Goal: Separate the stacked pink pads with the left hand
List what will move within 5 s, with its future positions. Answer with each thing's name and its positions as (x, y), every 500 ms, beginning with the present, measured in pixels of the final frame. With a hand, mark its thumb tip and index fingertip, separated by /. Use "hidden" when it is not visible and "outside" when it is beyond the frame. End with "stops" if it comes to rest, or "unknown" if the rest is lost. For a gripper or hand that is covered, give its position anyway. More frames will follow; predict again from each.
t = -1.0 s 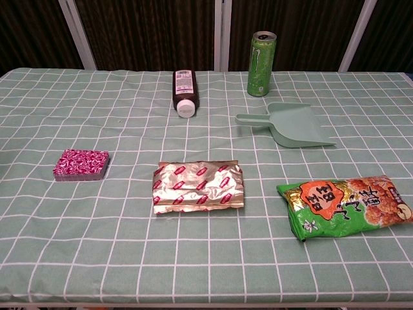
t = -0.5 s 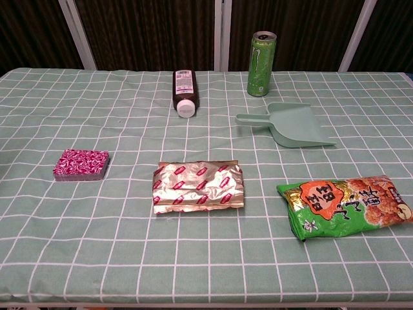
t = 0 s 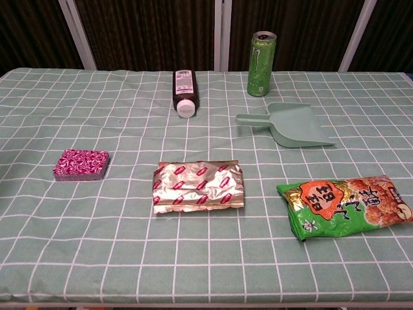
pink patterned pad: (81, 162) (81, 162) (81, 162) (81, 162) (81, 162) (81, 162) (82, 162) (82, 162) (79, 156) (60, 137) (39, 123)
silver and black robot hand: outside (10, 153)/(34, 90) (53, 173)/(74, 121) (75, 183)/(94, 138) (79, 184)/(94, 146) (81, 180)/(91, 150) (83, 179)/(92, 151) (84, 176)/(90, 151) (81, 169)/(85, 145) (63, 150)/(67, 127) (43, 133)/(46, 108)

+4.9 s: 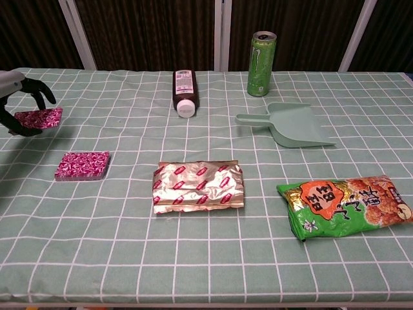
pink patterned pad: (36, 120) (50, 136) stops
pink patterned pad: (82, 165) (82, 165) (82, 165) (82, 165) (82, 165) (82, 165) (84, 165) (84, 165) (83, 158) (92, 141) (123, 135)
silver and black robot hand: (42, 131)/(43, 110) (47, 141)/(57, 103) (73, 166)/(88, 129) (79, 185)/(91, 148) (82, 182)/(90, 151) (84, 180)/(89, 153) (85, 180)/(88, 153) (87, 178)/(88, 153) (87, 171)/(87, 146) (96, 154)/(97, 130) (123, 138)/(131, 107)

